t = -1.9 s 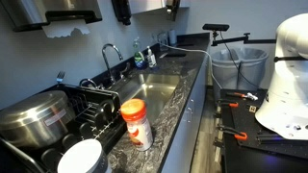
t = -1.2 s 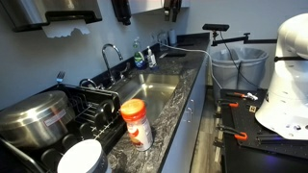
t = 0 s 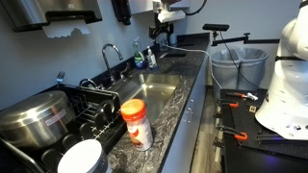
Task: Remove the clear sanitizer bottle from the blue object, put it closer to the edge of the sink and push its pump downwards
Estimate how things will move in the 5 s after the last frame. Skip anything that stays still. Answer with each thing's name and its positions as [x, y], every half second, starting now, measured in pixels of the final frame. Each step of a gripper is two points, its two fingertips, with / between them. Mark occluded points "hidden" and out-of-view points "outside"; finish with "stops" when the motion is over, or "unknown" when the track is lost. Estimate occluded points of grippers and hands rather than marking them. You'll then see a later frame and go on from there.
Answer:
gripper: [168, 41]/[156, 45] [168, 41]/[156, 45] [168, 47]/[156, 51] [164, 50]/[152, 53] [161, 51]/[149, 54] [158, 52]/[147, 55] [159, 55]/[148, 57] [157, 57]/[147, 58] stops

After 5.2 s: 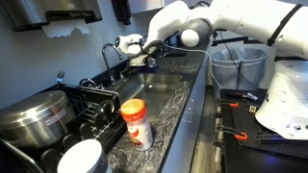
clear sanitizer pump bottle: [151, 59] [150, 58] [150, 55] [152, 53] [156, 53] [159, 54] [161, 56] [164, 60] [166, 61] stops
gripper: [155, 58]/[148, 59] [152, 57]/[148, 57] [152, 54]/[148, 54] [154, 51]/[150, 52] [159, 51]/[155, 53] [161, 51]/[157, 52] [162, 53]/[158, 54] [168, 59]/[163, 59] [168, 59]/[164, 59] stops

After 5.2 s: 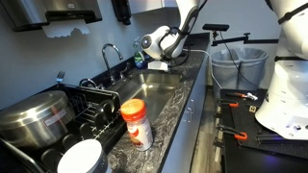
gripper: [169, 61]/[165, 61] [170, 62]/[165, 62] [169, 62]/[164, 62] [169, 62]/[164, 62] [169, 62]/[164, 62] [172, 62]/[162, 62] [172, 61]/[161, 61] [170, 58]/[158, 59] [166, 56]/[154, 58] [168, 51]/[156, 55] [165, 45]/[157, 49]

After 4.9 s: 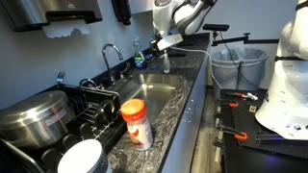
gripper: [166, 46]/[156, 51] [164, 44]/[160, 46] [163, 44]/[163, 44] [163, 44]/[163, 44] [164, 47]/[164, 47] [167, 44]/[166, 44] [166, 43]/[166, 43] [167, 46]/[167, 46] [168, 44]/[168, 44] [167, 44]/[166, 44] [166, 46]/[166, 46]

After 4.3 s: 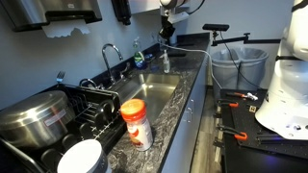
gripper: [167, 44]/[167, 44] [166, 45]/[166, 45] [166, 46]/[166, 46] [166, 47]/[166, 47] [166, 48]/[166, 48] stops

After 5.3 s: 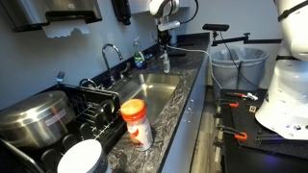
gripper: [165, 50]/[165, 50] [165, 50]/[165, 50] [165, 50]/[165, 50] [165, 50]/[165, 50] [165, 51]/[165, 51] [165, 51]/[165, 51] [166, 49]/[166, 49] [167, 45]/[166, 45] [167, 39]/[167, 39] stops

